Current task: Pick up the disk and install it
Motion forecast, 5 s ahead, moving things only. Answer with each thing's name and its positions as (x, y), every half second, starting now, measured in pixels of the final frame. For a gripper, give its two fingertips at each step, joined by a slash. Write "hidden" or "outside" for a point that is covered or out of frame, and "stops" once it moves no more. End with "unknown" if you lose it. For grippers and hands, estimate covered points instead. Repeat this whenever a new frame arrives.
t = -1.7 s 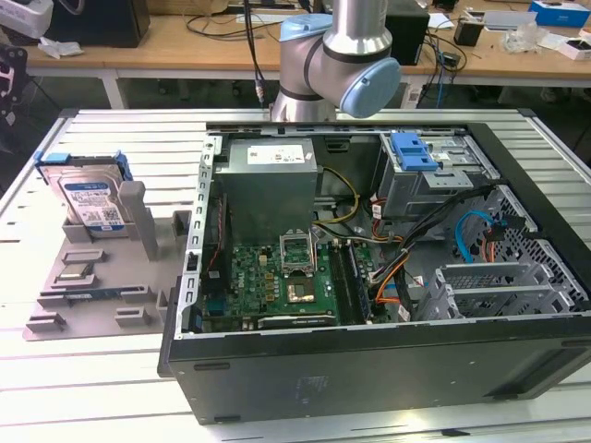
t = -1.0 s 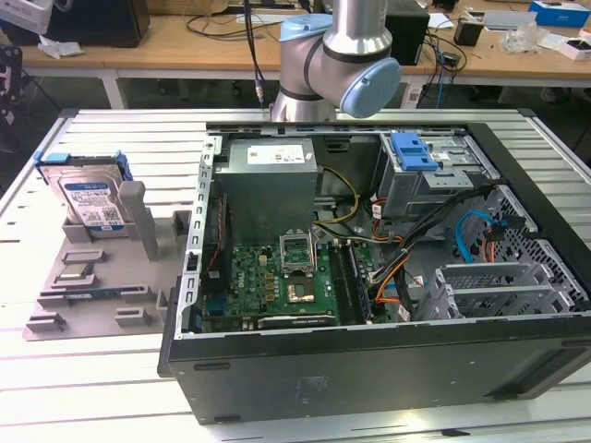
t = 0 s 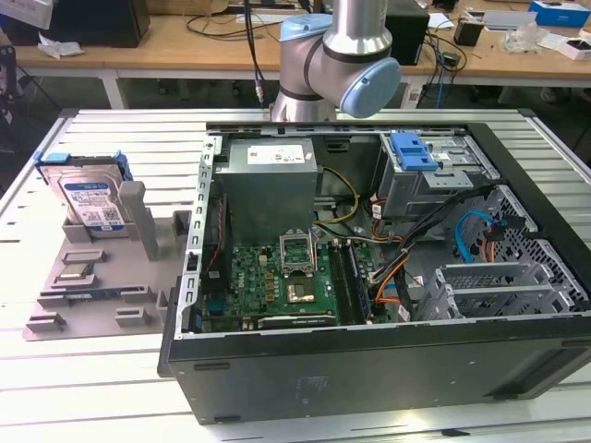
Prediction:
gripper: (11, 148)/(11, 149) (11, 149)/(11, 149) (11, 149)/(11, 149) (11, 149)/(11, 149) (11, 149)/(11, 149) (13, 146)/(13, 147) (22, 137)/(22, 137) (31, 128)/(30, 129) (37, 133)/(36, 133) (47, 141)/(47, 141) (55, 148)/(55, 148)

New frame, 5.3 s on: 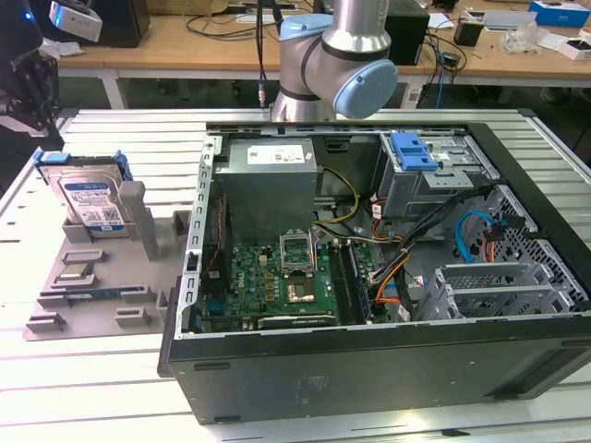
gripper: (55, 148)/(55, 148) (58, 144)/(53, 152) (61, 137)/(48, 157) (63, 136)/(49, 159) (67, 144)/(54, 168) (72, 152)/(59, 175) (75, 158)/(64, 181) (76, 164)/(65, 187) (79, 168)/(69, 191) (79, 168)/(69, 191) (78, 174)/(72, 188)

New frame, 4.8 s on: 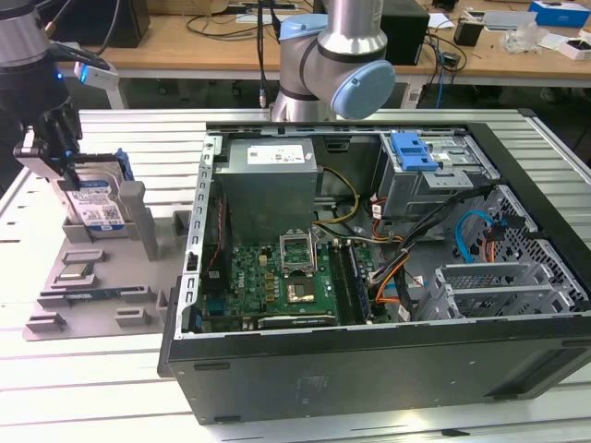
hard disk in blue caddy: (90, 193) (92, 192) (92, 192) (92, 192) (91, 188) (89, 184) (87, 177) (83, 164) (80, 152) (76, 139) (72, 126)
gripper: (79, 170)/(70, 190) (78, 175)/(73, 187) (79, 175)/(73, 187) (79, 175)/(74, 187) (80, 174)/(74, 187) (76, 167)/(71, 180) (73, 159)/(67, 172) (68, 148)/(62, 160) (63, 135)/(57, 147) (57, 117)/(49, 129) (52, 105)/(44, 116)

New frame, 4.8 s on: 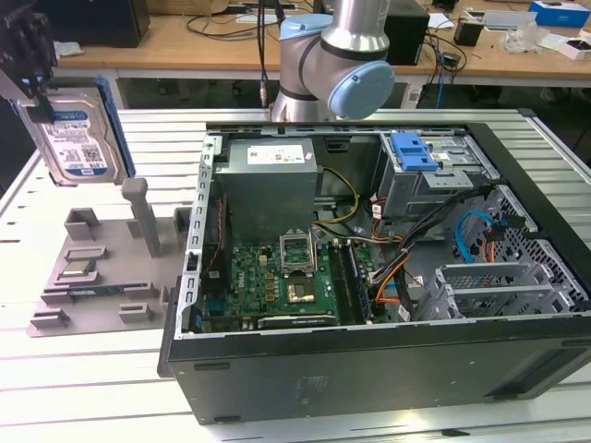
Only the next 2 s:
hard disk in blue caddy: (74, 132) (70, 116) (66, 105) (60, 86) (54, 65)
gripper: (53, 109)/(46, 121) (47, 94)/(39, 105) (41, 78)/(33, 89) (33, 57)/(24, 67) (23, 33)/(13, 42)

